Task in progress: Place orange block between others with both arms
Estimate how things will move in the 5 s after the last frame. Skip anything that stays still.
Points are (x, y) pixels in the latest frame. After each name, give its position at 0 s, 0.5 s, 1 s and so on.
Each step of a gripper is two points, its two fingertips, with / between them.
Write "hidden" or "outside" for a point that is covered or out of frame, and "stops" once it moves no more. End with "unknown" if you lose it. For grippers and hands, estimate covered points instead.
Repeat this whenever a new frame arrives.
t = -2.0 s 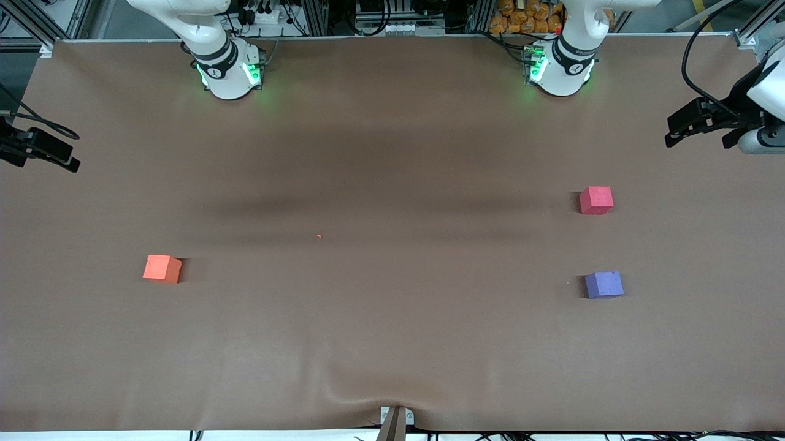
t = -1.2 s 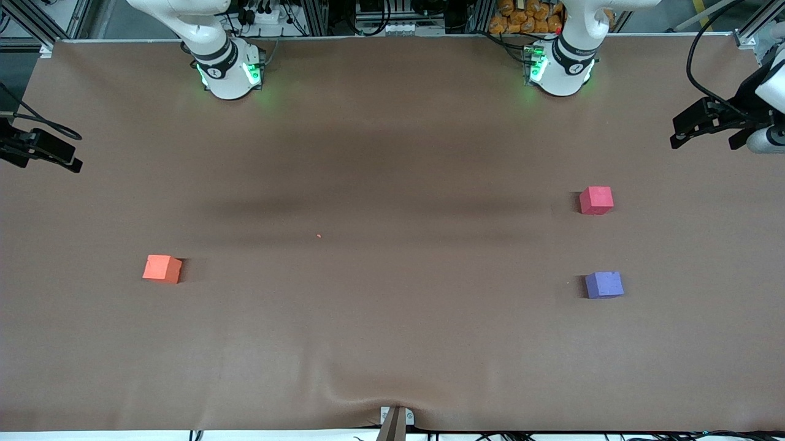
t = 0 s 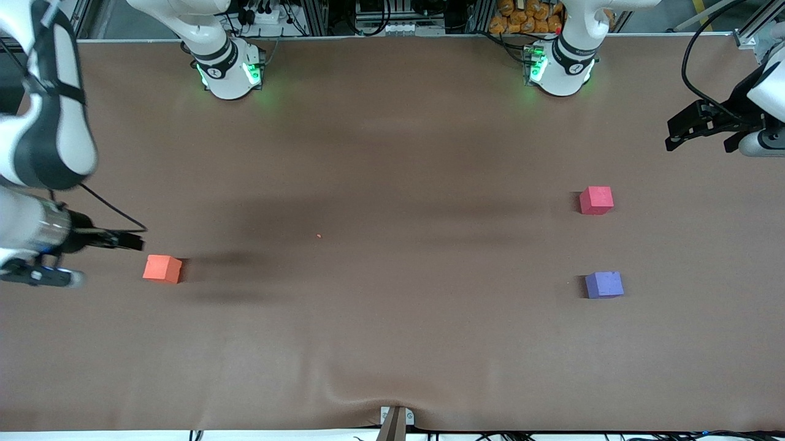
orange block: (162, 268) (162, 268) (162, 268) (162, 268) (162, 268) (162, 268) (162, 269) (164, 278) (230, 277) (307, 254) (370, 214)
robot's right gripper: (102, 243)/(142, 246) (142, 270)/(178, 272) (113, 258)/(145, 266) (132, 258)/(162, 264) (139, 261)/(169, 267) (145, 261)/(175, 267) (157, 264)/(175, 268) (153, 272)/(171, 275) (222, 275)/(242, 272) (299, 248)/(318, 246) (363, 209)/(382, 207)

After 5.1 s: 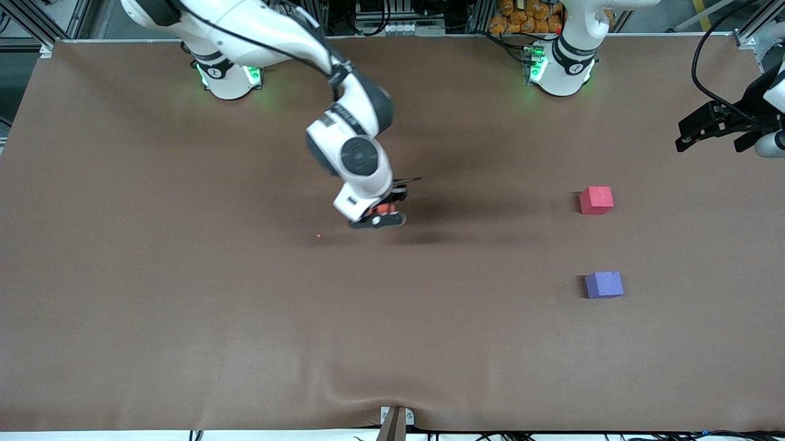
orange block: (381, 206) (412, 187) stops
robot's left gripper: (680, 148)/(733, 147) (674, 149)/(727, 149) (652, 157)/(704, 159) (618, 175)/(668, 180) (554, 196)/(599, 203) (485, 206)/(526, 208) (438, 201)/(476, 201) (412, 195)/(449, 196) (401, 195)/(435, 196) (394, 194)/(426, 195) (396, 188)/(428, 187)
robot's right gripper: (372, 203)/(392, 201) (405, 180)/(423, 180) (396, 185)/(425, 185) (381, 184)/(415, 187) (299, 240)/(335, 245) (160, 292)/(196, 296) (75, 275)/(114, 277) (52, 222)/(95, 226) (61, 193)/(105, 197) (62, 189)/(106, 194) (54, 180)/(99, 185)

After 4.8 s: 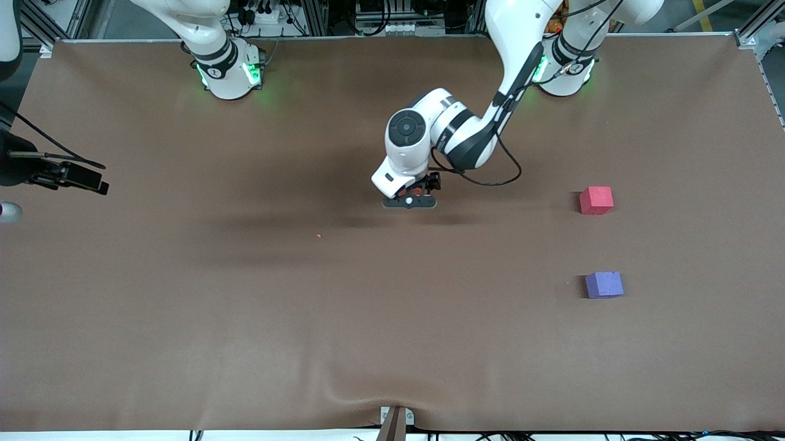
orange block: (410, 190) (410, 190) (410, 191) (410, 192) (418, 211) (511, 244) (594, 252) (606, 248) (604, 246) stops
robot's left gripper: (394, 190)/(426, 190) (397, 188)/(429, 187) (395, 188)/(426, 186) (398, 188)/(421, 187) (406, 206)/(425, 205) (504, 241)/(524, 241) (584, 249)/(603, 252) (598, 243)/(617, 246) (596, 243)/(614, 245) stops
robot's right gripper: (60, 185)/(105, 189) (40, 165)/(87, 170) (35, 153)/(83, 159) (29, 142)/(80, 147) stops

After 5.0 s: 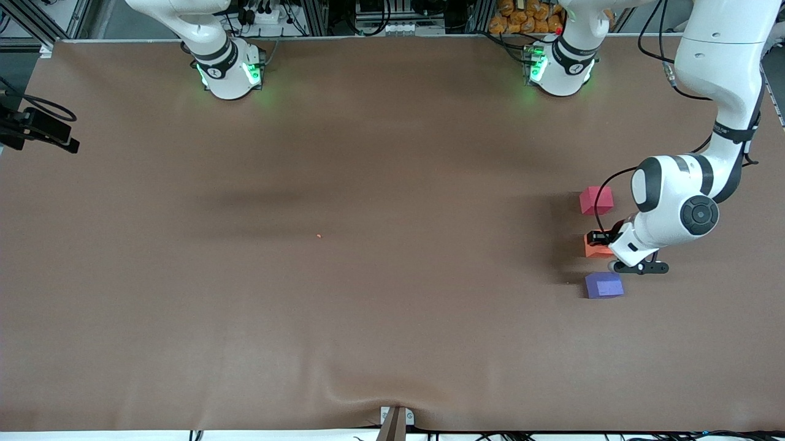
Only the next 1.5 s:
robot's left gripper: (592, 243)/(610, 243) (588, 246)/(620, 246) (622, 235)/(661, 236) (669, 197)/(719, 199)

